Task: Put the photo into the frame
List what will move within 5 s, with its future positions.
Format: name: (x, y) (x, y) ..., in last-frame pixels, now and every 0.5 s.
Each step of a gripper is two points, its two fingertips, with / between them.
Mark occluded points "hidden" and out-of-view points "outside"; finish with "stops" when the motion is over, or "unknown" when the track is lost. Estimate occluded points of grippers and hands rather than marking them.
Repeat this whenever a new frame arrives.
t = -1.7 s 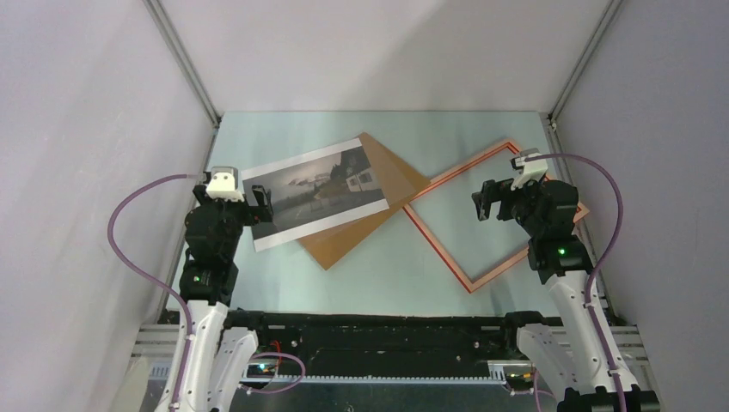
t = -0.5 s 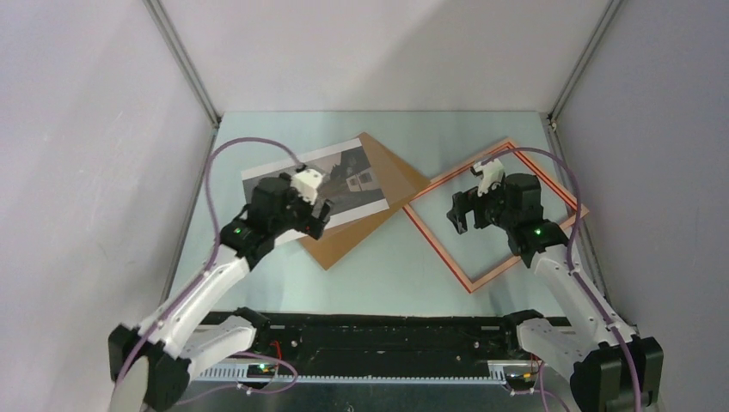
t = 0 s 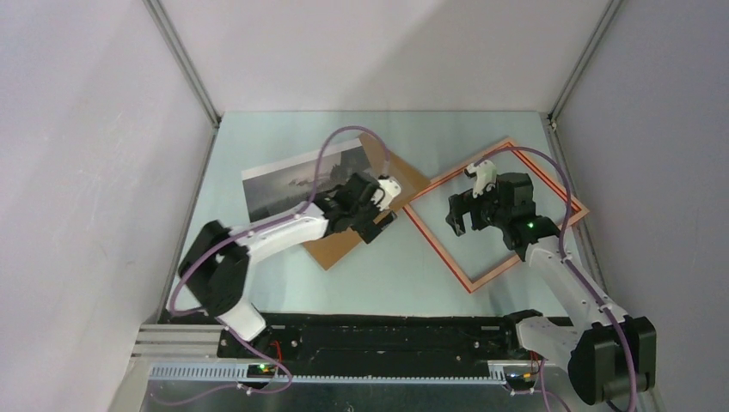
black-and-white photo: (312, 191) (312, 191) (311, 190) (307, 184) (301, 175) (297, 173) (297, 173) (297, 173) (296, 172) (294, 170) (290, 168)
brown backing board: (347, 197) (347, 197) (347, 195) (340, 191) (331, 185) (328, 183) (328, 183) (328, 183) (327, 182) (325, 181) (321, 180)
orange wooden picture frame: (492, 211) (492, 211) (492, 211) (486, 209) (476, 207) (472, 206) stops
clear plastic sheet: (323, 193) (323, 193) (323, 192) (318, 186) (311, 178) (308, 175) (308, 175) (308, 175) (306, 174) (304, 172) (301, 171)
robot's left gripper: (354, 206)/(374, 230) (368, 210)/(387, 234) (363, 205)/(382, 226) (353, 207)/(368, 220) (347, 209)/(357, 216) (348, 211)/(353, 215) (349, 213)/(360, 219) (348, 200)/(367, 215) (354, 199)/(363, 207) (357, 198)/(357, 199) (352, 197)/(352, 197)
robot's right gripper: (447, 218)/(474, 205) (449, 220)/(475, 207) (440, 229)/(465, 217) (430, 245)/(453, 231) (418, 246)/(437, 229) (414, 249)/(429, 231) stops

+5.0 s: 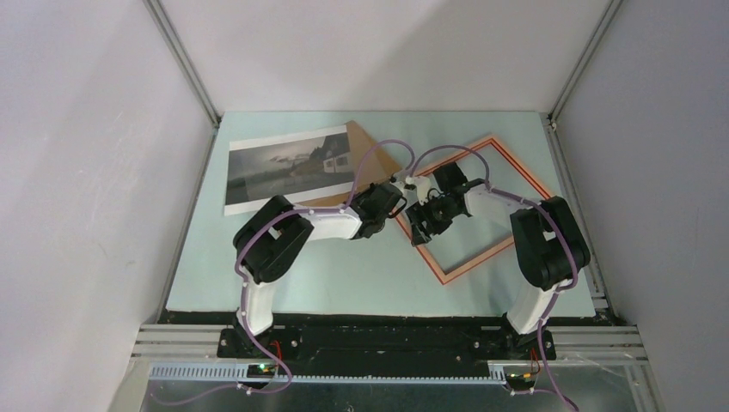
black-and-white photo: (289, 168) (279, 172) (275, 175) stops
brown backing board: (320, 180) (310, 181) stops
orange wooden picture frame: (470, 204) (470, 204) (472, 202) (474, 199) (471, 195) (460, 193) (451, 194) stops
clear plastic sheet: (300, 171) (290, 175) (285, 177) stops
robot's left gripper: (352, 197)/(352, 197) (340, 198)/(340, 198) (341, 207)/(341, 207) (337, 200)/(352, 208) (324, 197)/(350, 209) (309, 189)/(337, 200) (272, 193)/(302, 197) (218, 206)/(248, 196) (227, 208)/(254, 194) stops
robot's right gripper: (413, 244)/(426, 234) (410, 247)/(422, 235) (418, 244)/(423, 239) (430, 249)/(433, 243) (453, 255)/(454, 248) (459, 258)/(458, 251) (459, 261)/(457, 250) (417, 239)/(424, 208) (365, 196)/(380, 171) (350, 168)/(370, 158) (353, 168)/(374, 167)

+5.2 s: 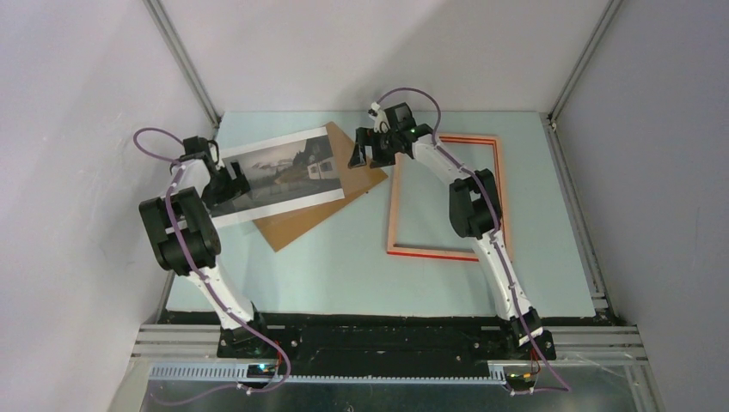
robot's left gripper: (224, 212)/(251, 198) (234, 211)/(259, 198) (239, 212)/(263, 199) (239, 213)/(263, 200) (236, 216)/(262, 203) (238, 216)/(263, 203) (239, 215)/(263, 201) (245, 216)/(266, 202) (255, 208)/(273, 195) (258, 208)/(275, 194) (253, 214)/(270, 199)

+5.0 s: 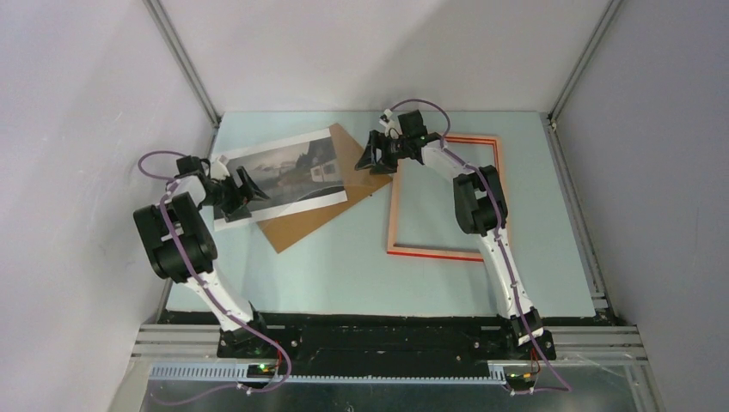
robot's left gripper: (253, 214)/(270, 199) (249, 211)/(264, 195) (242, 206)/(257, 190) (244, 203)/(258, 187) (241, 195)/(254, 178) (242, 192)/(254, 175) (238, 188)/(250, 170) (238, 187)/(250, 168) (238, 185)/(248, 165) (237, 183)/(247, 162) (238, 188)/(250, 168)

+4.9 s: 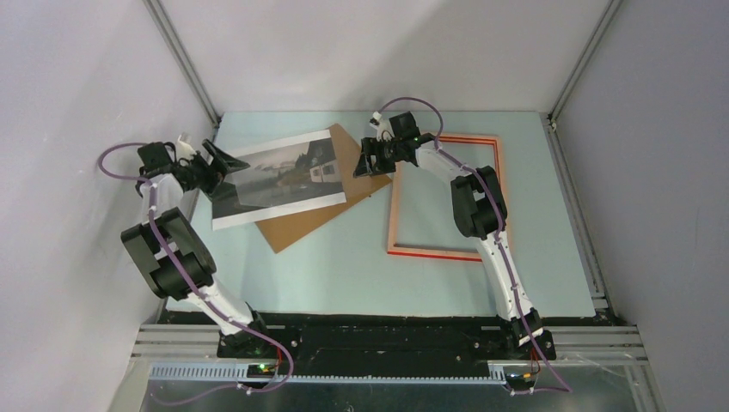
clear plastic sheet: (292, 171) (292, 171) (292, 171) (293, 170) (301, 170) (314, 176) (334, 192) (347, 200) (352, 199) (355, 197) (357, 196)
robot's left gripper: (237, 186)/(249, 165) (244, 188)/(255, 170) (253, 184)/(260, 176) (254, 180)/(254, 180) (259, 163)/(259, 163) (282, 173)/(282, 173) (297, 209)/(297, 209) (291, 219)/(291, 219) stops
robot's right gripper: (354, 177)/(369, 176) (353, 178)/(368, 177) (352, 178)/(367, 177) (354, 181)/(371, 180) (375, 166)/(393, 163) (387, 164)/(403, 146) (415, 177)/(428, 145) (425, 199)/(435, 163) (422, 205)/(427, 171) (413, 208)/(414, 179) (408, 204)/(408, 199)

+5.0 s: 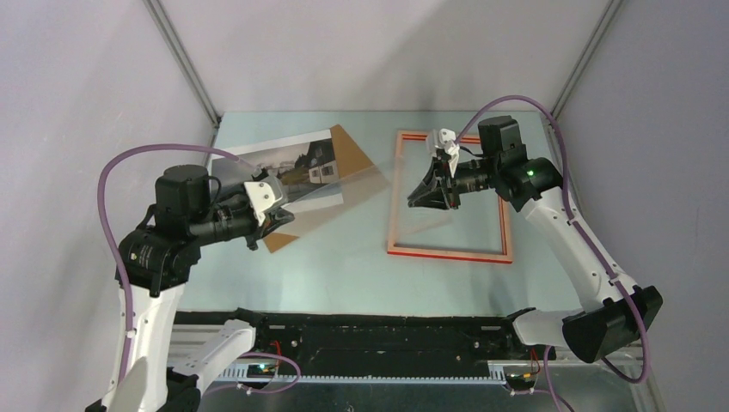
clear plastic sheet: (358, 196) (366, 192) (400, 178) (431, 170) (441, 177) (445, 187) stops
robot's left gripper: (295, 215)/(295, 215) (291, 186)/(300, 203) (262, 142)/(296, 168) (266, 149)/(300, 170) (278, 154)/(309, 173) (281, 157)/(312, 176) stops
robot's right gripper: (408, 203)/(408, 201) (418, 197)/(418, 197) (445, 174)/(445, 174) (468, 156)/(468, 156) (472, 165)/(472, 165) (480, 176)/(480, 176) stops

